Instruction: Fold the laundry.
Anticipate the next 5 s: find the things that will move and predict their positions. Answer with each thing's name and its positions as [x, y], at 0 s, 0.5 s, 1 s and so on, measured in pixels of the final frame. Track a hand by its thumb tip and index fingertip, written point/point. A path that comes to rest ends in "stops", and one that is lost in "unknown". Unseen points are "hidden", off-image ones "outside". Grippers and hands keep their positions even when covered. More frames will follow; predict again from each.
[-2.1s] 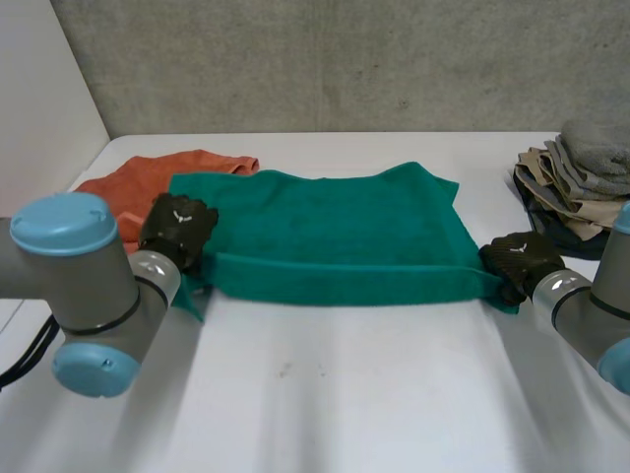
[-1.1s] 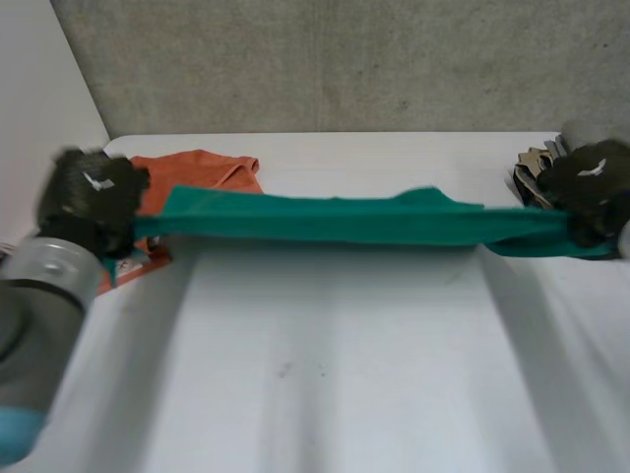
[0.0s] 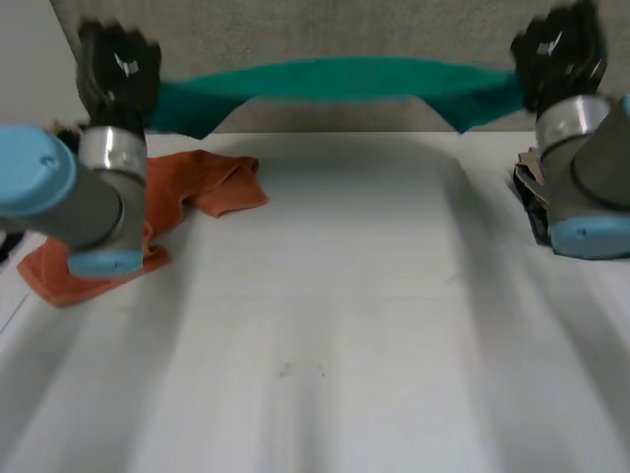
green towel: [340, 89] [345, 271] [352, 264] [358, 267] [371, 272] [368, 274] [340, 277] [339, 282] [312, 282] [306, 283] [306, 284]
left robot hand: [148, 110]/[156, 87] [157, 323]/[170, 304] [176, 247]/[179, 225] [219, 207]/[225, 182] [225, 230]/[237, 184] [210, 252]/[223, 183] [188, 267]/[207, 179] [192, 272]/[213, 181] [191, 271]/[213, 177] [250, 297]/[266, 209] [278, 313]/[293, 228]
right robot hand: [529, 101]/[518, 75] [553, 350]/[527, 328] [528, 268]/[511, 247] [510, 219]/[496, 176] [554, 265]/[536, 225] [504, 302]/[484, 275] [293, 307]/[272, 287] [403, 307]/[383, 283] [293, 315]/[272, 293] [309, 309]/[288, 258] [353, 296]/[329, 221]

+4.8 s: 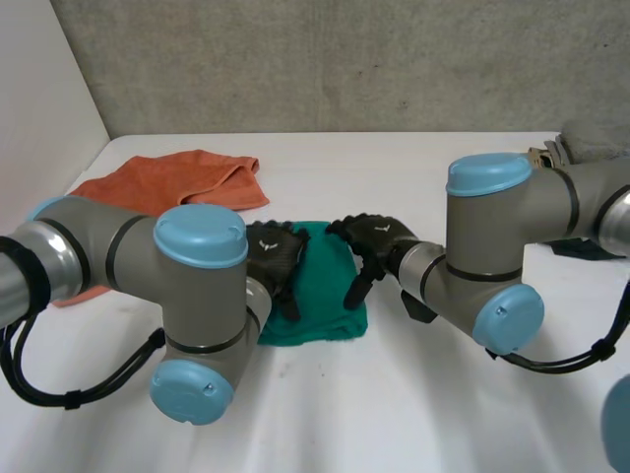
green towel: [306, 284] [306, 284] [306, 284] [302, 271] [373, 197] [557, 51] [609, 135] stops
orange towel: [136, 217] [136, 217] [136, 217] [136, 217] [136, 217] [136, 217] [136, 217] [136, 217] [136, 217] [148, 216] [177, 215]
left robot hand: [294, 317]/[305, 234] [254, 305]/[276, 221] [293, 282]/[332, 175] [297, 274]/[341, 170] [284, 250]/[327, 146] [292, 236]/[335, 127] [293, 242]/[337, 132] [257, 201]/[291, 83] [220, 160]/[245, 33] [141, 222]/[166, 162] [234, 223]/[258, 195]
right robot hand: [349, 304]/[329, 230] [359, 285]/[330, 208] [331, 328]/[299, 270] [321, 308]/[294, 266] [400, 209]/[377, 170] [598, 41]/[576, 12] outside outside [546, 123]/[532, 10] [434, 300]/[384, 214] [479, 300]/[440, 211]

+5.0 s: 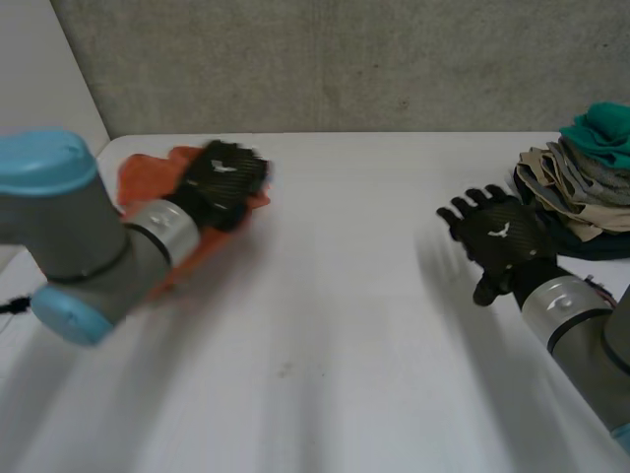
orange towel: [177, 215] [284, 303] [305, 320] [305, 320] [311, 323] [303, 321] [291, 317] [289, 280] [304, 191] [324, 143] [369, 258]
left robot hand: [234, 223]/[258, 195] [248, 275]/[291, 189] [184, 330]/[205, 243] [172, 313]/[183, 225] [235, 296]/[244, 245] [219, 276]/[229, 238] [179, 254]/[191, 220] [145, 204]/[157, 174] [119, 112]/[130, 84] [115, 74]/[125, 48] [199, 254]/[211, 227]
right robot hand: [479, 300]/[440, 211] [478, 260]/[442, 174] [362, 251]/[307, 182] [312, 231]/[277, 196] [333, 220]/[304, 190] [338, 245]/[300, 210] [337, 277]/[286, 237] [366, 257]/[315, 217] [440, 157]/[406, 123] [499, 108]/[476, 77] [495, 264]/[457, 227]

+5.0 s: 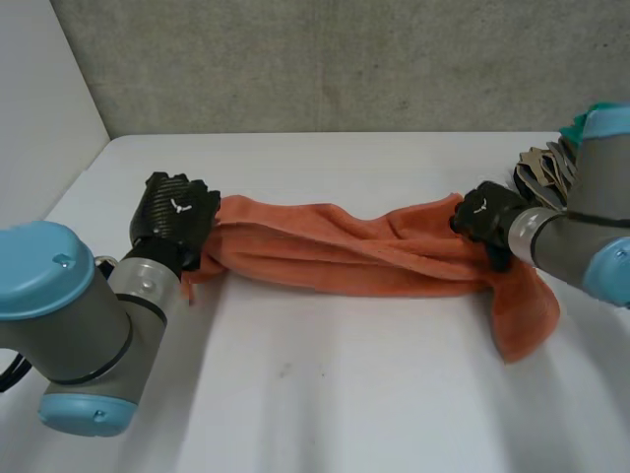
orange towel: [369, 258] [377, 271] [374, 274] [349, 174] [325, 74] [328, 133] [343, 265] [336, 264] [333, 282] [337, 287] [323, 77]
left robot hand: [199, 254]/[211, 227] [195, 249]/[208, 223] [194, 256]/[208, 229] [162, 175]/[174, 148] [129, 94]/[141, 67] [137, 145]/[148, 120] [163, 259]/[174, 235] [146, 277]/[158, 254] [112, 326]/[127, 301] [84, 336]/[105, 304] [69, 105]/[77, 75]
right robot hand: [495, 264]/[457, 227] [526, 308]/[506, 227] [518, 335]/[508, 305] [531, 219]/[519, 188] [543, 103]/[530, 71] [530, 162]/[514, 122] [509, 306]/[493, 263] [528, 315]/[514, 291] [553, 328]/[531, 301] [587, 325]/[548, 294] [578, 105]/[556, 74]

